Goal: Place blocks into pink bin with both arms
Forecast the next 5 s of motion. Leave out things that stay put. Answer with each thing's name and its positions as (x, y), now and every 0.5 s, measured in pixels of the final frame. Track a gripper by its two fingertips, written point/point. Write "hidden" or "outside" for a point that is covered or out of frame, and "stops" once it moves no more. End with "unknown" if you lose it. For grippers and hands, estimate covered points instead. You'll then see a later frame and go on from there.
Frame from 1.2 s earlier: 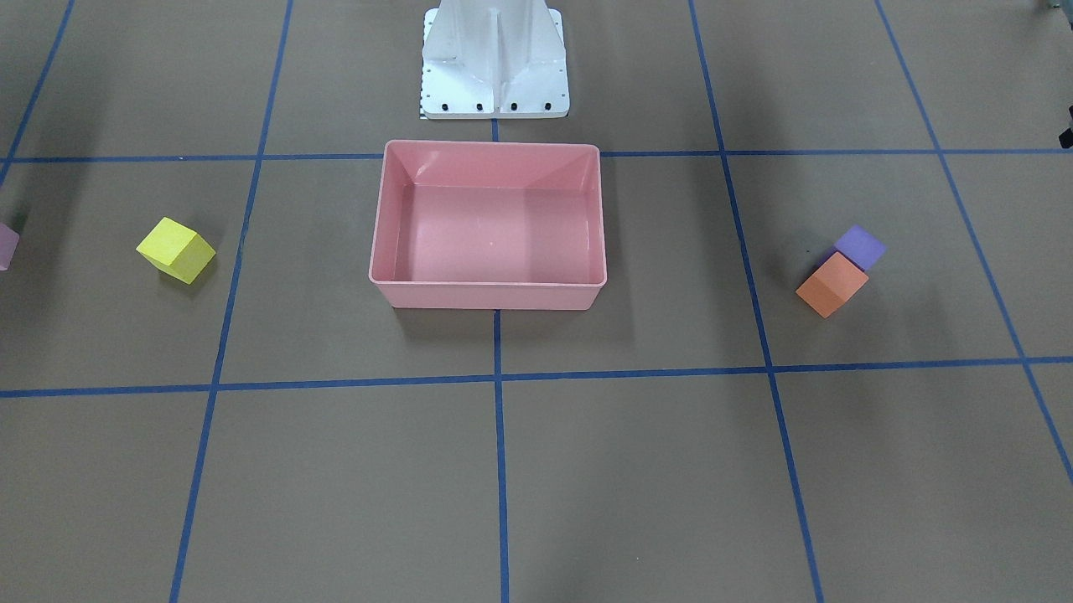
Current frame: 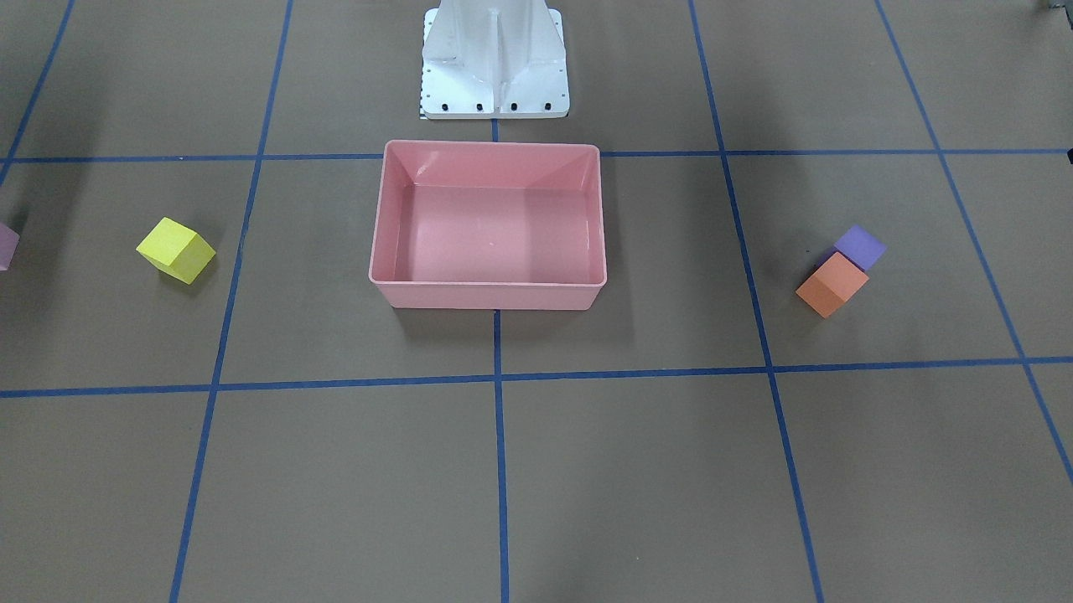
orange block: (832, 285) (832, 285) (832, 285) (832, 285) (832, 285) (832, 285) (832, 285) (823, 285) (808, 268) (750, 240) (660, 207)
robot's left gripper: outside outside (1044, 274)/(975, 241) (906, 287)/(849, 253) (866, 297)/(814, 263) (860, 296)/(809, 263) (858, 297)/(808, 264) (845, 297)/(800, 267) (824, 284)/(792, 262) (775, 249)/(738, 229) (652, 210)/(611, 195)

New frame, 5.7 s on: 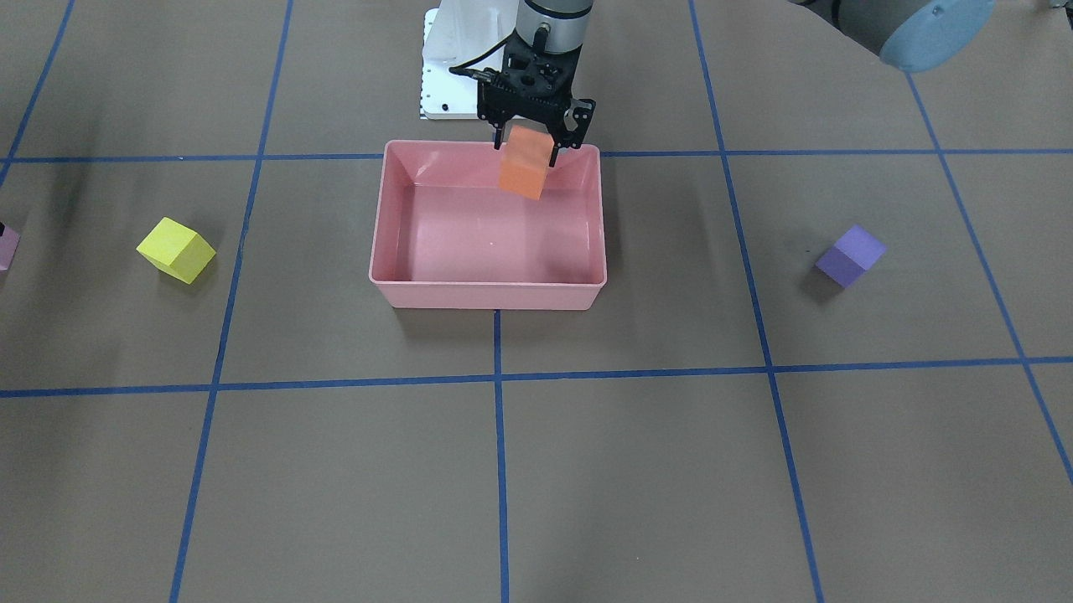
orange block: (526, 162) (517, 185) (511, 199) stops
yellow block: (176, 250) (176, 250) (176, 250) (177, 249) (179, 248) (232, 232) (294, 213) (354, 205) (412, 215) (470, 225) (476, 226)
robot's left gripper: (549, 162)/(499, 145) (606, 183)/(544, 155) (744, 234)/(680, 198) (757, 238)/(692, 202) (757, 238)/(693, 202) (804, 254)/(738, 215) (903, 271)/(840, 231) (932, 276)/(876, 238) (933, 283)/(878, 245) (931, 286)/(876, 250) (900, 279)/(850, 243)
robot's right gripper: (3, 235)/outside (87, 226)/(22, 265) (166, 228)/(111, 267) (194, 227)/(144, 264) (200, 231)/(158, 262) (211, 229)/(175, 251) (289, 213)/(249, 227) (395, 183)/(351, 187) (464, 185)/(417, 182) (443, 182)/(375, 180) (382, 189)/(307, 191)

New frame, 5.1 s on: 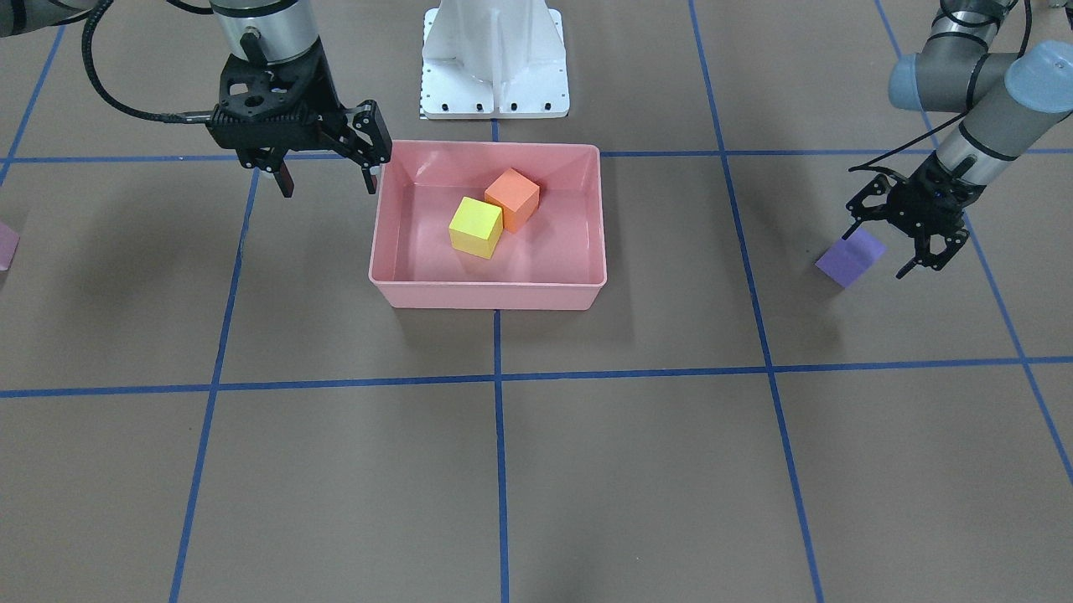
purple block: (850, 256) (850, 256) (850, 256) (849, 256) (841, 254) (810, 245) (715, 211) (639, 209) (573, 223) (536, 231) (536, 231)
robot's left gripper: (896, 276)/(846, 240) (883, 266)/(836, 231) (871, 265)/(825, 231) (866, 269)/(822, 237) (857, 271)/(823, 246) (821, 260)/(792, 237) (739, 228)/(702, 205) (623, 197)/(584, 174) (591, 193)/(530, 161) (586, 190)/(525, 158) (581, 186)/(521, 154)
robot's right gripper: (372, 190)/(296, 194) (338, 197)/(260, 203) (293, 210)/(212, 219) (239, 218)/(153, 232) (158, 222)/(68, 243) (20, 256)/outside outside outside outside outside outside

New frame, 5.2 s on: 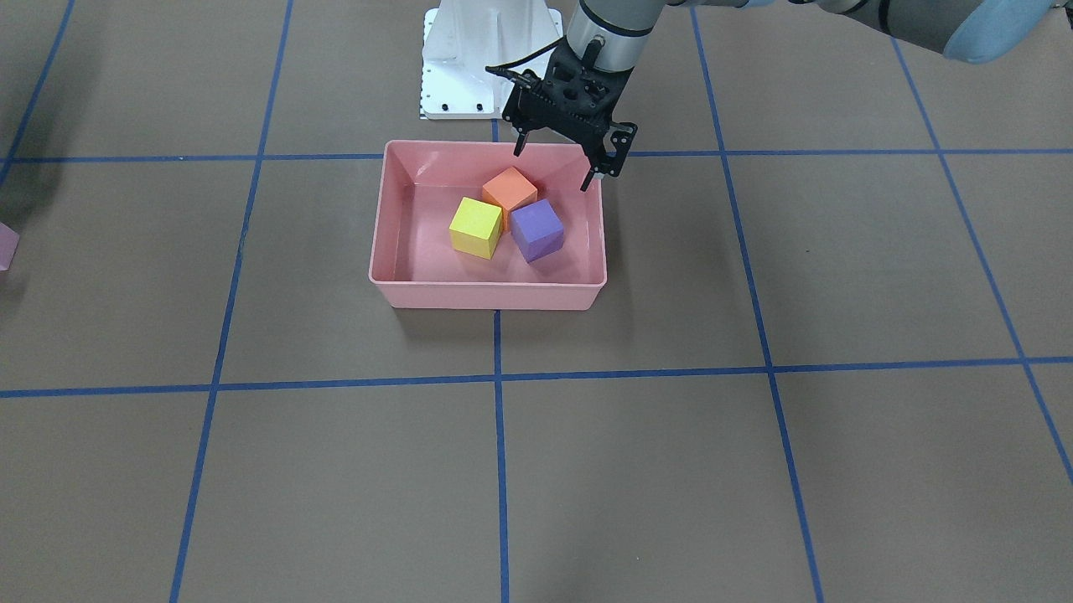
pink block: (3, 246) (3, 246) (3, 246) (7, 254) (15, 269) (65, 262) (145, 241) (227, 217) (333, 182) (422, 158) (426, 189)
robot's left gripper: (580, 186)/(520, 153) (582, 187)/(521, 154) (583, 187)/(522, 155) (585, 189)/(524, 157) (603, 201)/(543, 167) (743, 253)/(681, 214) (925, 274)/(854, 236) outside/(1020, 240) outside outside outside
robot's right gripper: outside outside outside (11, 234)/outside (23, 249)/outside (50, 272)/(6, 282) (112, 248)/(66, 257) (261, 208)/(216, 215) (393, 165)/(350, 168) (450, 149)/(402, 148) (444, 154)/(379, 152)

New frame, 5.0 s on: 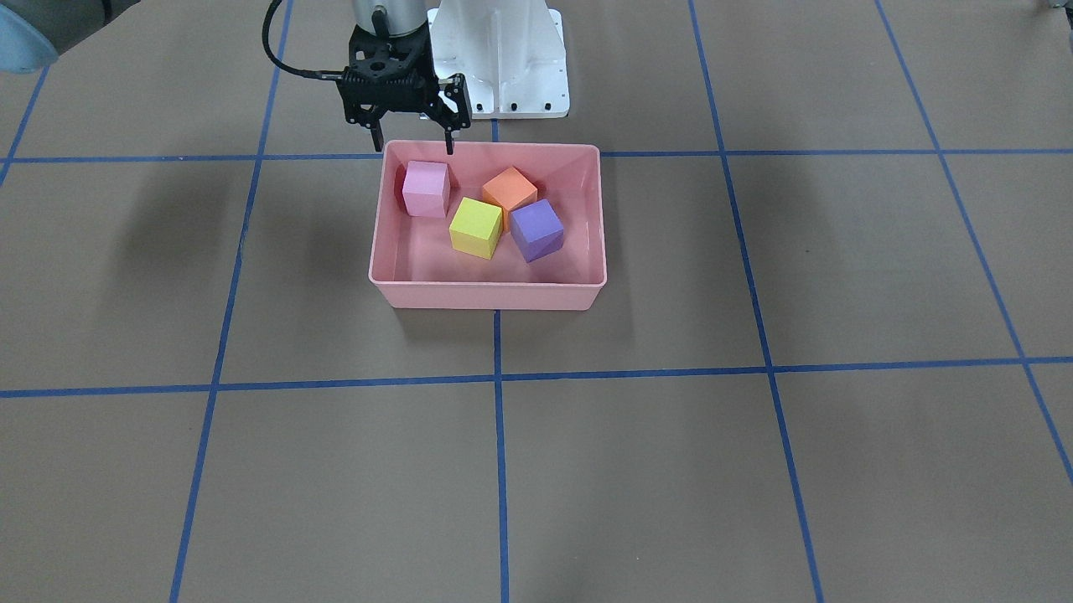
robot's right gripper: (448, 151)/(383, 150) (350, 190)/(272, 195) (127, 265)/(32, 283) outside outside outside outside outside outside stops

